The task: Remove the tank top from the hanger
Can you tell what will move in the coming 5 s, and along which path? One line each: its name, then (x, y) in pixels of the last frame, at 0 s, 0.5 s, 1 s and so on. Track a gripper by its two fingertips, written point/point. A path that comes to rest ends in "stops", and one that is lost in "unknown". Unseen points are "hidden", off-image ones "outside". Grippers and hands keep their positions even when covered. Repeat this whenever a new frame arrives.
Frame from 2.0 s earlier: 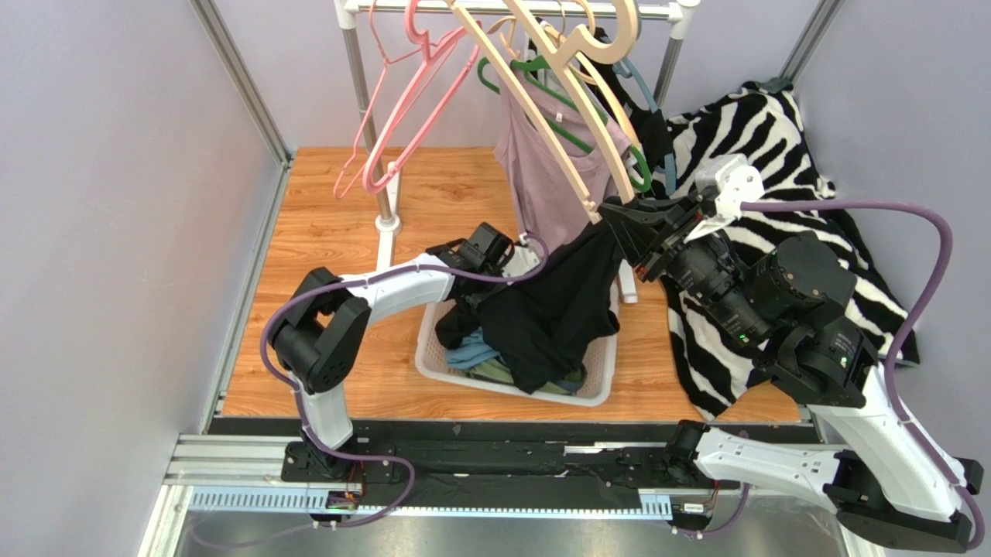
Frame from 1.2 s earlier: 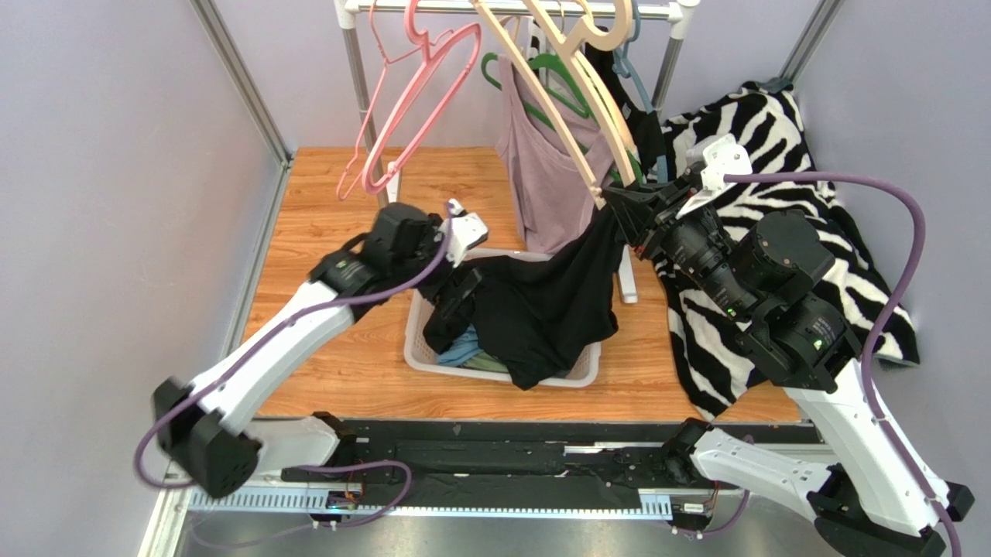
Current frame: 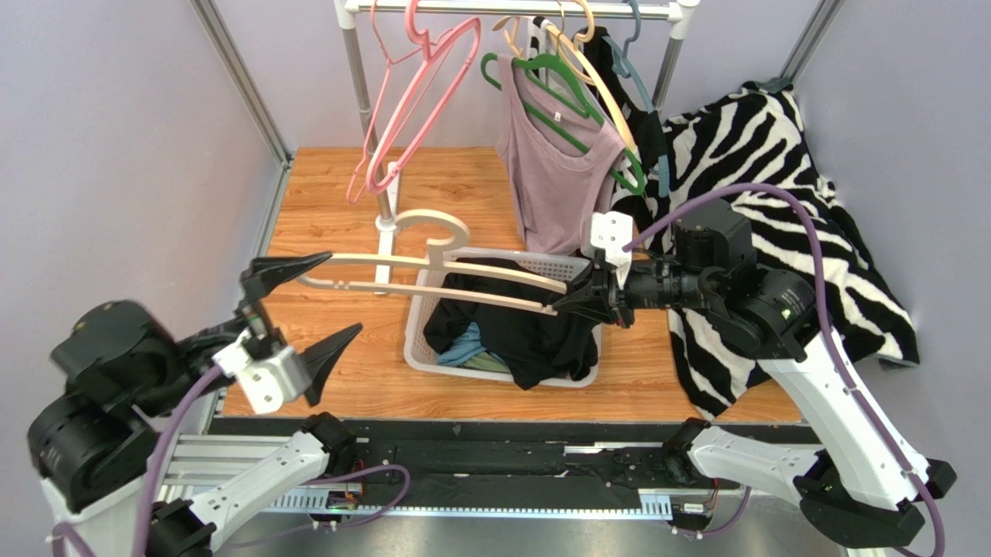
cream plastic hanger: (434, 272) (451, 281) (453, 280) (454, 289) (460, 291) (458, 306) (452, 316) (450, 308) (448, 311) (427, 302) (382, 239)
robot's left gripper: (336, 256)/(364, 323) (394, 246)/(403, 300) (397, 283)/(397, 283) (395, 323)/(395, 323) (415, 323)/(415, 323) (415, 334)/(415, 334) (408, 332)/(408, 332) (407, 322)/(407, 322) (403, 315)/(403, 315) (383, 349)/(383, 349) (318, 272)/(318, 272)
robot's right gripper: (555, 303)/(555, 300) (562, 305)/(563, 301) (558, 290)/(558, 286) (524, 264)/(529, 245) (518, 255)/(537, 200) (578, 225)/(625, 175) (594, 288)/(635, 252) (566, 303)/(593, 278) (588, 280)/(588, 280) (592, 227)/(592, 227) (520, 241)/(520, 241)

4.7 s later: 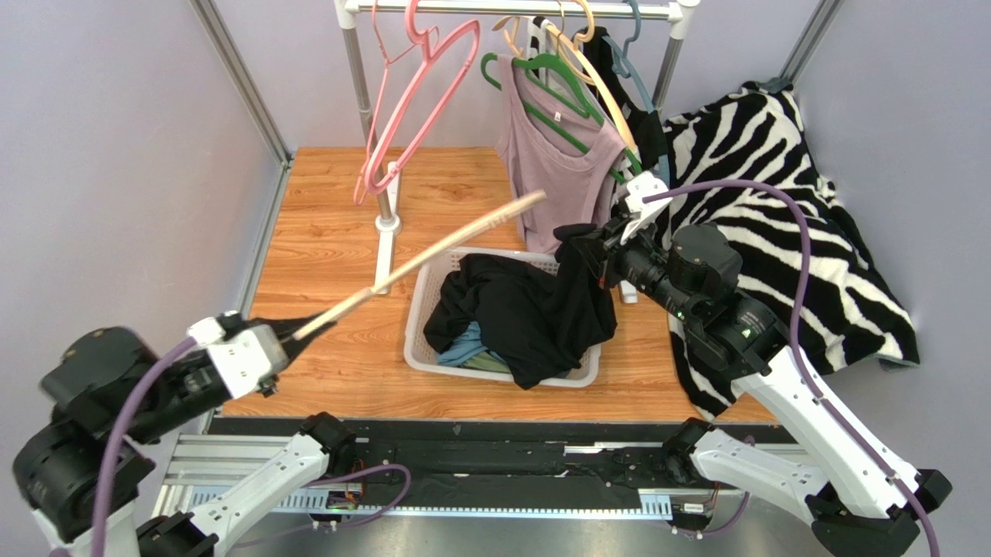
cream plastic hanger: (399, 275) (366, 205) (402, 235) (418, 266) (424, 284) (456, 293) (469, 313) (468, 319) (477, 323) (542, 250) (533, 157)
robot's left gripper: (338, 316)/(338, 316) (320, 263)/(320, 263) (348, 286)/(348, 286) (375, 300)/(375, 300) (386, 308)/(386, 308) (426, 301)/(426, 301) (430, 321)/(430, 321) (431, 327)/(431, 327) (420, 311)/(421, 331) (352, 255)/(365, 277) (332, 259)/(348, 279)
robot's right gripper: (572, 238)/(572, 238) (486, 251)/(486, 251) (540, 307)/(540, 307) (539, 338)/(550, 335) (578, 291)/(600, 269) (558, 322)/(569, 288) (557, 324)/(564, 290) (555, 330)/(560, 304) (564, 333)/(564, 332) (605, 293)/(606, 292) (567, 195)/(569, 194)

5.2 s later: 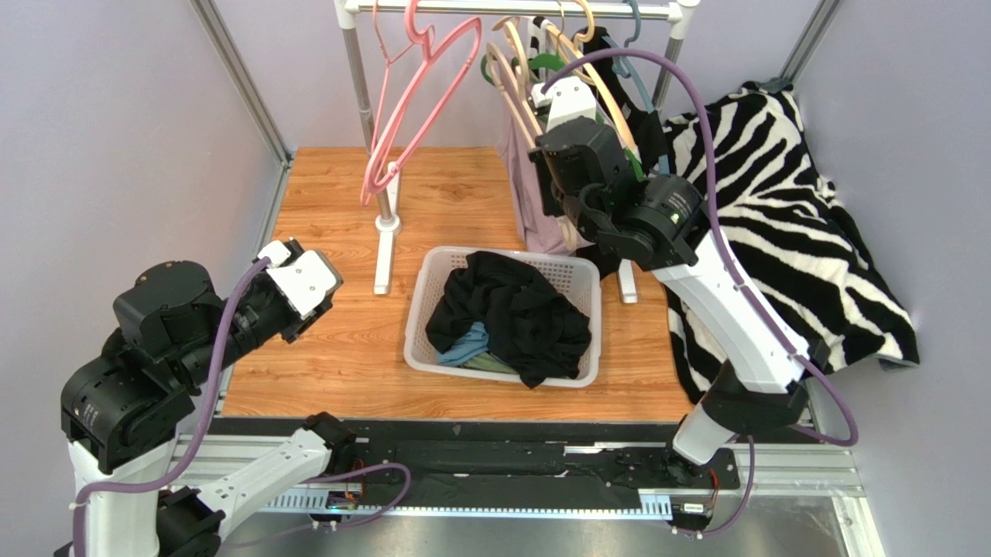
cream plastic hanger: (530, 124) (508, 102) (491, 95) (480, 92) (466, 90) (454, 90) (448, 90) (480, 95) (492, 100) (484, 101) (478, 96)
robot's left gripper: (328, 260)/(344, 281) (327, 272)/(342, 291) (328, 279)/(342, 298) (331, 286)/(345, 304) (332, 294)/(345, 312) stops
robot's right gripper: (554, 175)/(556, 174) (526, 154)/(527, 154) (502, 137)/(504, 137) (493, 127)/(495, 127) (478, 130)/(480, 130) (460, 130)/(461, 129) (447, 147)/(477, 138) (530, 116)/(573, 105) (552, 150)/(580, 144) (555, 140)/(589, 131) (565, 124)/(597, 119)

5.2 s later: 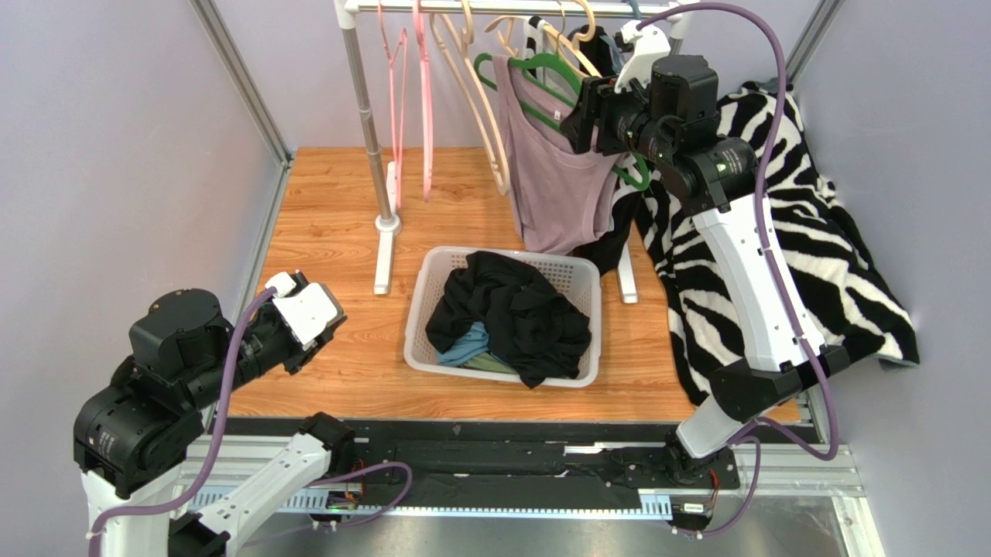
mauve tank top: (557, 170) (557, 168) (557, 167) (553, 163) (548, 151) (545, 146) (532, 173) (591, 148) (546, 184) (523, 251) (517, 290)
green hanger: (564, 108) (565, 105) (565, 105) (561, 104) (559, 92) (558, 87) (538, 137) (625, 114) (582, 115) (546, 194) (533, 257)
robot's left gripper: (335, 298)/(348, 317) (335, 298)/(349, 317) (338, 300)/(351, 319) (338, 300)/(351, 319) (338, 300)/(352, 319) (338, 300)/(351, 319) (339, 301)/(352, 320) (335, 305)/(349, 324) (336, 309)/(350, 329) (338, 312)/(352, 333) (373, 306)/(386, 331)
robot's right gripper: (565, 124)/(597, 119) (586, 114)/(617, 110) (590, 98)/(619, 94) (582, 127)/(606, 125) (577, 148)/(580, 147) (584, 111)/(587, 111) (566, 173)/(569, 172) (667, 179)/(670, 177) (636, 185)/(639, 183) (609, 228)/(611, 225) (595, 300)/(596, 297)

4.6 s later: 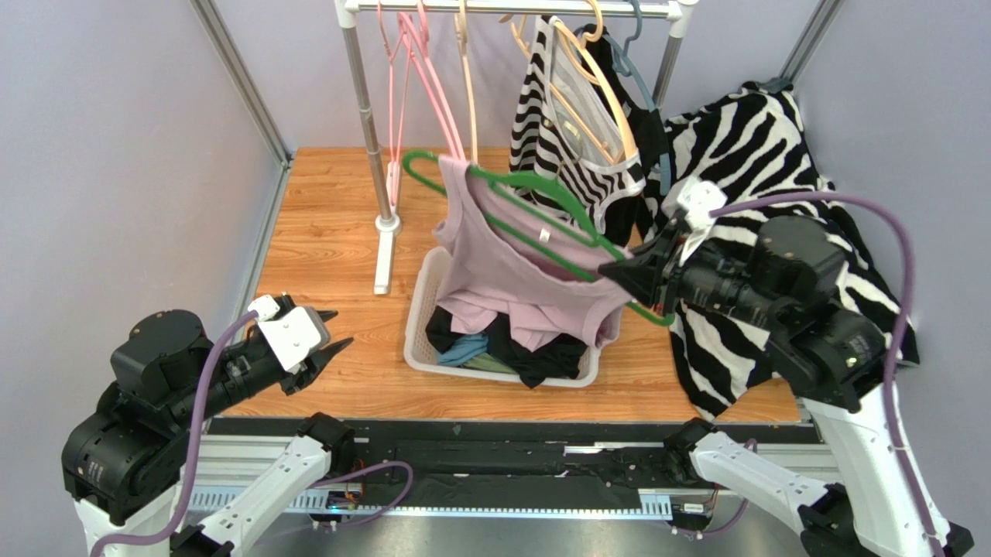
mauve tank top: (522, 272) (516, 297) (509, 301) stops
green hanger: (540, 224) (530, 270) (515, 280) (508, 280) (507, 280) (511, 278) (512, 277) (511, 275) (510, 275) (509, 278) (517, 284)
robot's left gripper: (339, 314)/(354, 338) (393, 286)/(405, 309) (419, 271)/(429, 291) (418, 266)/(428, 279) (430, 264)/(430, 264) (410, 264)/(415, 270) (421, 259)/(439, 278) (410, 257)/(429, 276) (411, 248)/(430, 267) (421, 256)/(425, 261) (413, 269)/(413, 269)
robot's right gripper: (601, 265)/(603, 262) (595, 305)/(596, 302) (574, 309)/(575, 306) (571, 308)/(572, 305) (569, 308)/(570, 305) (577, 308)/(579, 304) stops

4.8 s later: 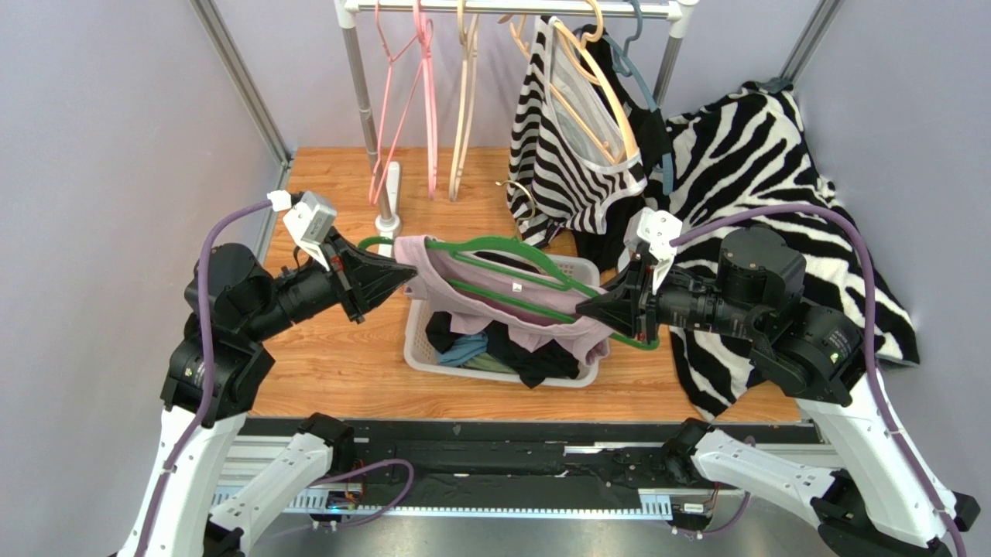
mauve tank top: (503, 303) (510, 306) (515, 311) (516, 314) (520, 319) (534, 333) (538, 334) (534, 341) stops
green hanger: (508, 280) (536, 292) (559, 305) (565, 314) (561, 313) (558, 305) (531, 257) (509, 279) (494, 302) (489, 313) (483, 306)
robot's left gripper: (416, 267)/(416, 267) (403, 255)/(403, 255) (395, 238)/(395, 238) (398, 234)/(398, 234) (399, 232)/(399, 232) (407, 260)/(418, 269) (362, 245)/(394, 293) (377, 248)/(400, 312) (388, 255)/(403, 327) (402, 291)/(405, 321) (400, 318)/(400, 318)
robot's right gripper: (578, 305)/(579, 302) (598, 313)/(599, 310) (632, 343)/(633, 340) (637, 364)/(638, 361) (642, 372)/(643, 368) (651, 355)/(652, 350) (613, 296)/(615, 293) (589, 299)/(590, 295) (581, 326)/(582, 322) (577, 326)/(577, 322) (566, 319)/(566, 315)

